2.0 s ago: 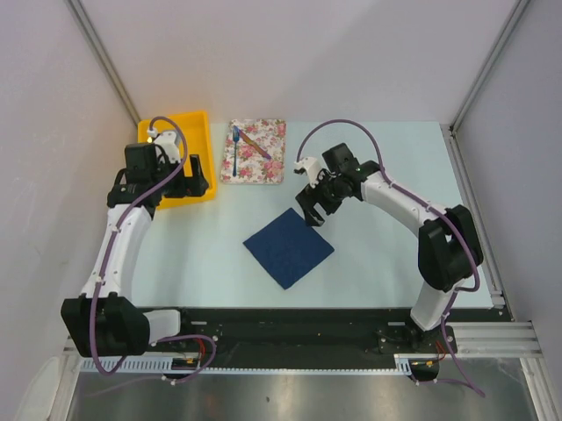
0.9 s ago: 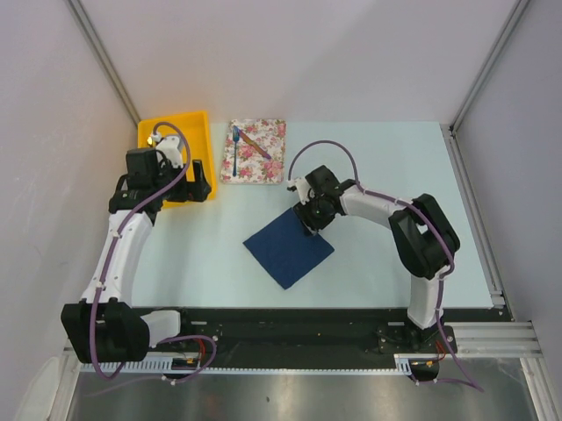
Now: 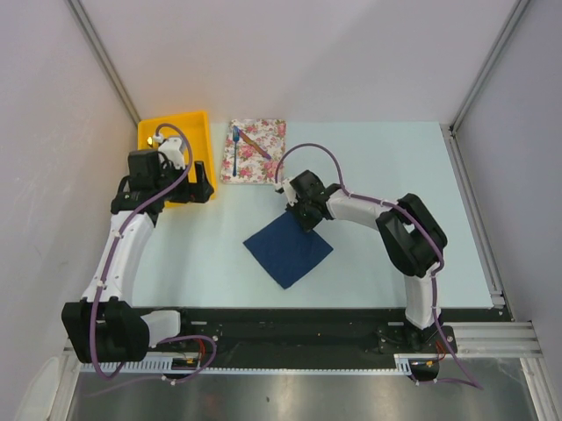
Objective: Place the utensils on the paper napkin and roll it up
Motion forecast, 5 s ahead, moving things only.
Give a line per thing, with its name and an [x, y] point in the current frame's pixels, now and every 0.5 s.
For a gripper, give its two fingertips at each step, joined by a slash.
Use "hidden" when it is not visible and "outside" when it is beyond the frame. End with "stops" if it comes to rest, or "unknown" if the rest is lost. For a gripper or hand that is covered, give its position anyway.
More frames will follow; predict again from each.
dark blue paper napkin: [288, 248] [318, 229] [321, 226] stops
robot's left gripper: [184, 188]/[212, 189] [197, 186]/[224, 189] [204, 168]/[231, 165] [229, 138]/[255, 133] [251, 145]/[266, 142] [243, 142]/[259, 138] [213, 118]/[231, 112] [209, 130]/[227, 123] [225, 121]/[236, 116] [254, 134]/[260, 131] [254, 143]/[257, 142]
robot's right gripper: [305, 227]/[305, 227] [334, 211]/[334, 211] [337, 206]/[338, 205] [334, 196]/[354, 181] [351, 184]/[374, 173] [301, 145]/[319, 135] [259, 159]/[267, 151] [264, 151]/[267, 147] [272, 157]/[275, 155] [283, 129]/[291, 127] [291, 125]/[301, 124]

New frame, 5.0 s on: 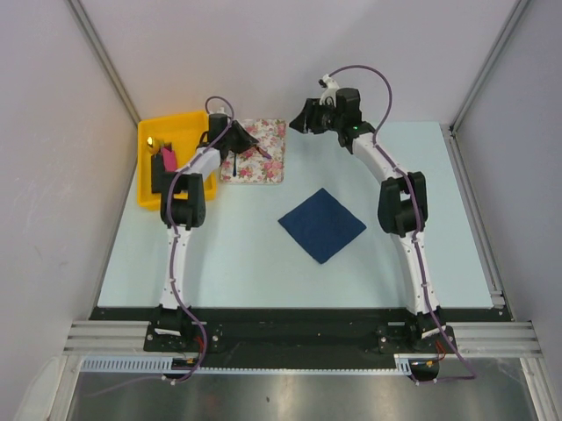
iridescent knife: [254, 144] [255, 144] [255, 144] [254, 144] [251, 146] [247, 148] [246, 149] [247, 149] [252, 154] [256, 160] [256, 160]
robot's left gripper: [255, 144]/[257, 142] [256, 157]/[257, 157] [255, 120]/[258, 118] [260, 138]/[260, 138] [254, 152]/[254, 152] [243, 148]/[250, 147] [242, 149]/[249, 147] [244, 153]/[247, 152] [255, 163]/[257, 163] stops
robot's right gripper: [291, 125]/[302, 124] [294, 133]/[304, 132] [296, 140]/[306, 140] [303, 135]/[313, 136] [307, 124]/[317, 125] [307, 133]/[316, 134] [309, 137]/[318, 138] [311, 135]/[321, 137] stops

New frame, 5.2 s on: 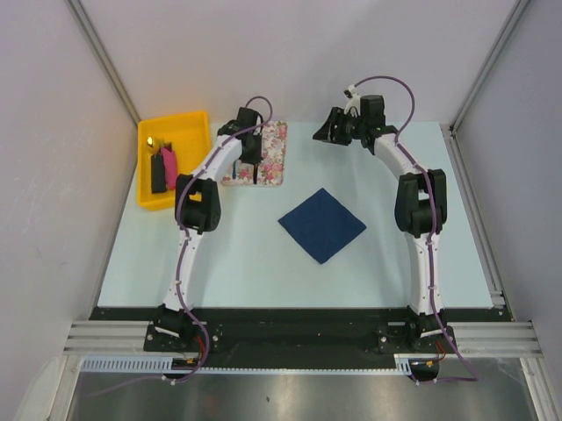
iridescent knife: [256, 160] [257, 158] [262, 159] [279, 180] [306, 200] [312, 205] [317, 209] stops
robot's left gripper: [255, 164]/[259, 164] [258, 163]/[258, 163] [259, 144]/[259, 144] [281, 184]/[281, 184] [314, 200]/[314, 200] [320, 208]/[320, 208] [319, 212]/[319, 212] [320, 215]/[320, 215] [315, 214]/[325, 214] [287, 159]/[301, 158] [238, 147]/[243, 146]
robot's right gripper: [315, 137]/[324, 140] [316, 137]/[325, 139] [318, 139]/[327, 141] [340, 156]/[353, 159] [349, 176]/[370, 178] [354, 176]/[375, 177] [355, 175]/[377, 177] [357, 176]/[379, 178] [358, 176]/[379, 178] [356, 173]/[377, 176] [353, 170]/[373, 172]

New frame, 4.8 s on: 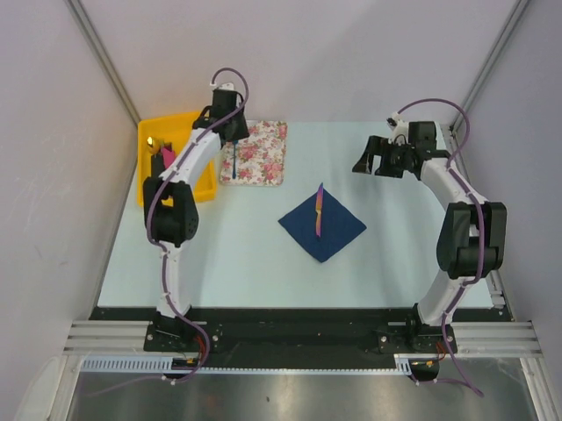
blue fork: [234, 153] [234, 153] [234, 153] [244, 148] [255, 143] [268, 141] [312, 201] [323, 209] stops
robot's left gripper: [239, 136]/[247, 134] [233, 157]/[238, 156] [231, 158]/[236, 156] [235, 155]/[235, 155] [241, 153]/[241, 153] [270, 145]/[270, 145] [311, 200]/[311, 200] [323, 203]/[323, 203] [325, 205]/[325, 205] [325, 209]/[325, 209] [324, 211]/[328, 211]
robot's right gripper: [354, 170]/[375, 173] [349, 172]/[370, 174] [345, 170]/[366, 170] [347, 166]/[369, 167] [352, 165]/[374, 167] [364, 166]/[384, 172] [373, 180]/[393, 188] stops

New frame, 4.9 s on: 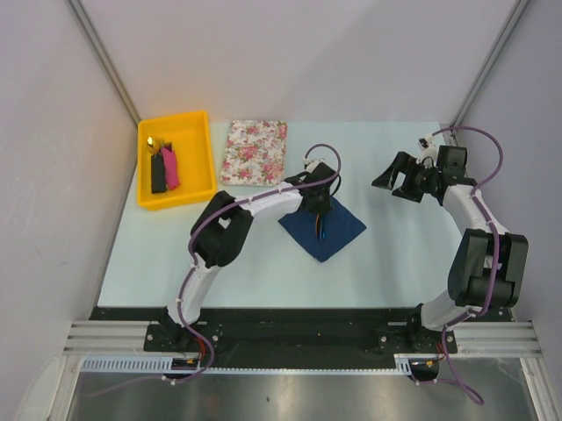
robot's left gripper: [324, 211]/[326, 210] [318, 188]/[334, 192] [314, 238]/[317, 258] [323, 254]/[321, 269] [330, 246]/[330, 246] [331, 226]/[331, 226] [333, 250]/[333, 250] [330, 260]/[330, 260] [334, 236]/[334, 236] [332, 229]/[332, 229] [332, 226]/[332, 226]
robot's right gripper: [374, 183]/[392, 192] [360, 185]/[378, 193] [336, 204]/[346, 207] [341, 203]/[350, 207] [345, 204]/[354, 208] [346, 206]/[355, 210] [346, 207]/[354, 212] [346, 208]/[355, 213] [347, 210]/[355, 215] [343, 227]/[349, 231] [338, 235]/[339, 236]

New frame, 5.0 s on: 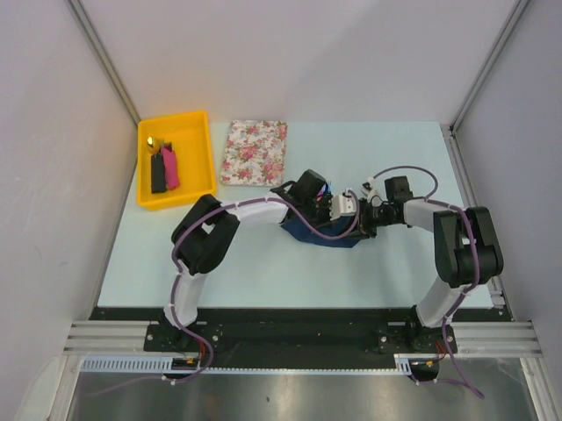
robot's left gripper: [332, 226]/[332, 226] [325, 219]/[326, 224] [317, 216]/[322, 221] [323, 220]/[323, 221] [330, 225]/[330, 225] [331, 230]/[331, 230] stops
robot's right gripper: [338, 235]/[339, 236] [334, 241]/[335, 242] [333, 234]/[334, 235] [333, 235]/[333, 235] [333, 234]/[333, 234] [333, 234]/[333, 234] [339, 229]/[342, 230] [365, 221]/[374, 227] [347, 223]/[354, 230] [334, 221]/[343, 232] [339, 225]/[341, 227]

